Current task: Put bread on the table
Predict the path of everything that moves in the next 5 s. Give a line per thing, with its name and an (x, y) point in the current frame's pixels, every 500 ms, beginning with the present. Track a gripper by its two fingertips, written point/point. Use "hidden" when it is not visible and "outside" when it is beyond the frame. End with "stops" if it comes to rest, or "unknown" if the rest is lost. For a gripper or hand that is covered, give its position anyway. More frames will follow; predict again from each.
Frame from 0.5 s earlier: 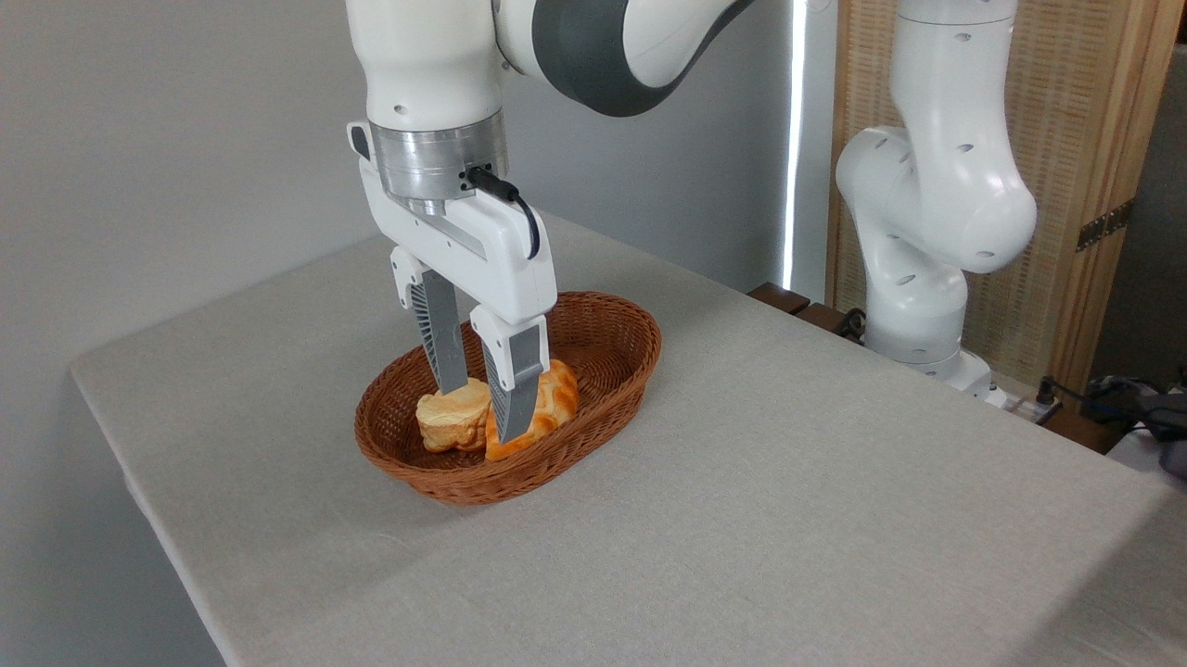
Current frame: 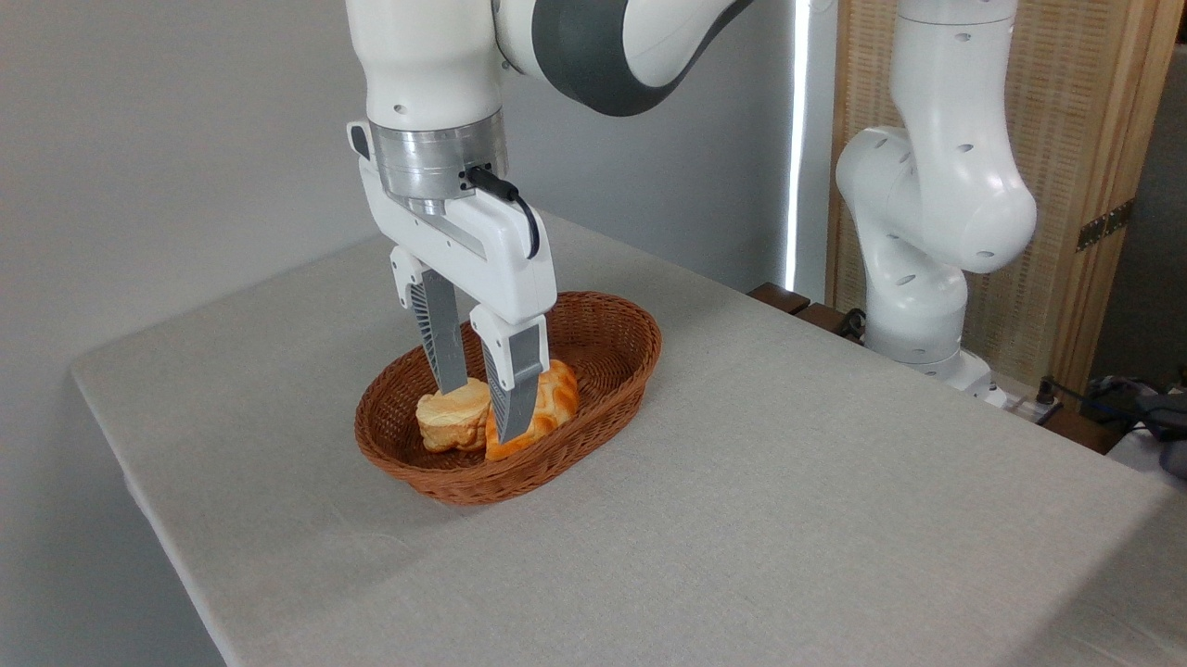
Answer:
round pale bread bun: (454, 415) (454, 415) (454, 415) (454, 415) (454, 415) (456, 417) (456, 418) (452, 413) (453, 395) (494, 415) (557, 481)
robot gripper: (508, 441)/(451, 391) (503, 432)/(451, 385) (497, 424)/(451, 379) (484, 424)/(448, 381) (466, 430)/(444, 389) (466, 442)/(448, 401) (467, 445)/(450, 407) (457, 427)/(446, 399) (457, 403)/(441, 379) (503, 424)/(473, 397) (569, 492)/(530, 459)

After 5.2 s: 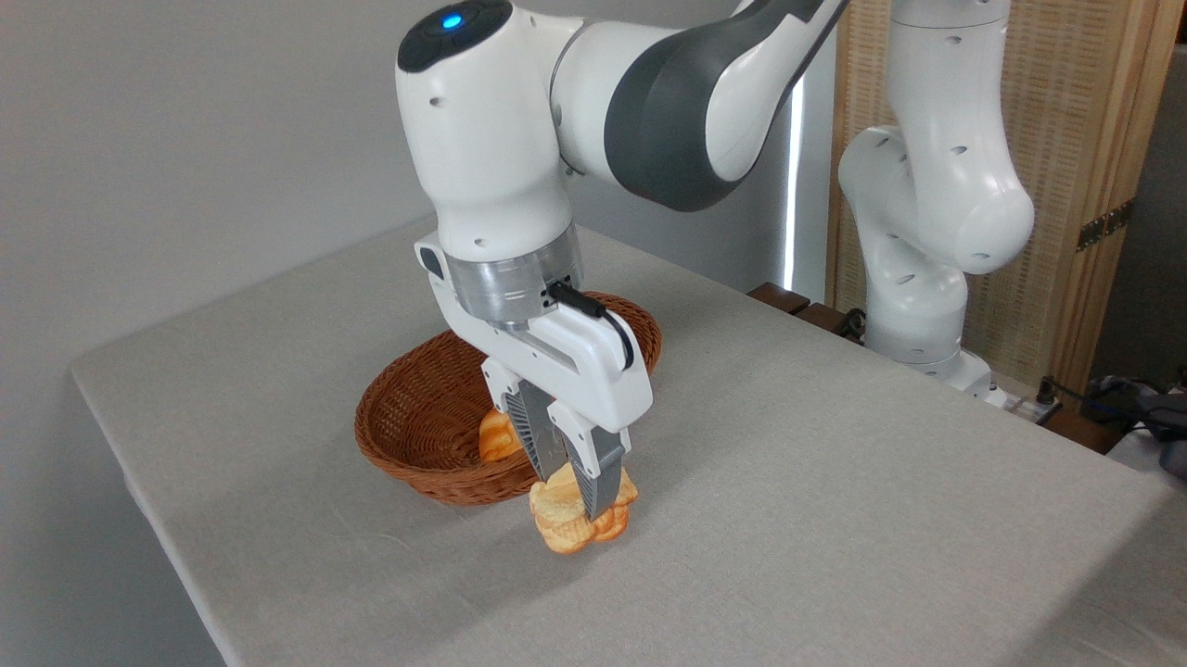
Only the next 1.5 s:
round pale bread bun: (582, 508) (584, 520) (585, 533) (586, 541)
robot gripper: (595, 519)/(553, 484) (564, 503)/(516, 461) (533, 487)/(479, 439) (514, 478)/(456, 426)

